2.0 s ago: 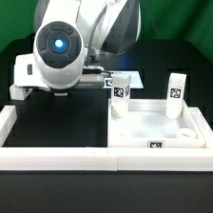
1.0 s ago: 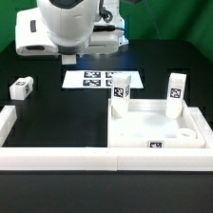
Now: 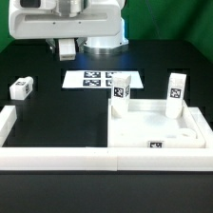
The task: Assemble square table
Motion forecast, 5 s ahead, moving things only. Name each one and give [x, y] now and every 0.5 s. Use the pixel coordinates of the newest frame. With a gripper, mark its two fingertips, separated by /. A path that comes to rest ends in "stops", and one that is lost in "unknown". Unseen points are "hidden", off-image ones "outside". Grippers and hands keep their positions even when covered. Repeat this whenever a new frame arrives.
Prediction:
white table leg: [67, 50] [67, 52] [68, 53] [91, 59] [108, 66] [126, 73] [144, 79] [145, 77] [145, 78] [166, 78] [175, 79]
gripper: [59, 52]/[73, 51] [57, 53]/[73, 52] [59, 54]/[75, 53] [80, 59]/[98, 59] [82, 62]/[100, 61] [132, 76]/[151, 76] [131, 78]/[150, 78] [135, 74]/[154, 74] [137, 74]/[156, 74] [157, 74]/[176, 74] [165, 74]/[183, 74]

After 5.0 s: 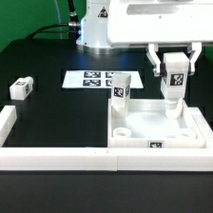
white table leg: [175, 79] [180, 82] [186, 90] [188, 98] [189, 103] [189, 107] [190, 110] [192, 113] [193, 114] stops
gripper: [165, 74]/[183, 74] [173, 78]/[191, 78] [181, 86]/[198, 85] [179, 97]/[196, 96] [180, 98]/[196, 97] [183, 103]/[199, 103] [184, 108]/[201, 107] [185, 112]/[202, 111] [185, 113]/[202, 112] [175, 113]/[211, 111] [180, 97]/outside

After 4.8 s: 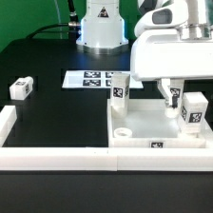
gripper: [177, 107]/outside [179, 98]/outside [173, 101]/[210, 99] [173, 103]/[211, 102] [180, 105]/[202, 104] [183, 105]/[200, 104] [182, 104]/[201, 106] [182, 103]/[198, 107] [179, 102]/[205, 109] [174, 103]/outside [178, 105]/outside

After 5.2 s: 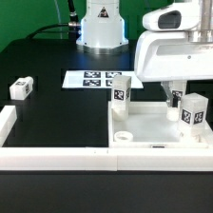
gripper: [177, 106]/outside [181, 108]/[209, 105] [187, 107]/[203, 105] [184, 106]/[203, 107] [184, 105]/[200, 108] [179, 104]/[205, 110] [176, 105]/outside [176, 107]/outside [175, 109]/[209, 105] [179, 109]/[201, 106] [183, 108]/[199, 107]

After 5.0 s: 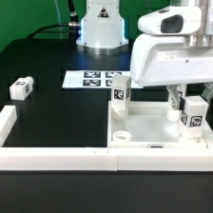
gripper: [183, 108]/[199, 107] [183, 107]/[201, 108] [185, 106]/[201, 109] [188, 105]/[201, 110] [176, 104]/outside [175, 108]/outside [178, 109]/[211, 106] [183, 109]/[203, 106] [185, 108]/[201, 107] [185, 107]/[203, 109] [184, 106]/[205, 111]

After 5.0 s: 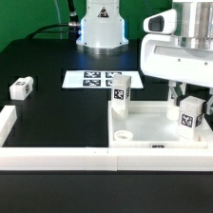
gripper: [184, 106]/[205, 111] [176, 106]/outside [176, 109]/outside [178, 111]/[209, 106] [181, 111]/[202, 107] [184, 110]/[200, 109] [183, 109]/[202, 111] [186, 108]/[202, 112] [181, 107]/[207, 113] [176, 108]/outside [178, 110]/outside

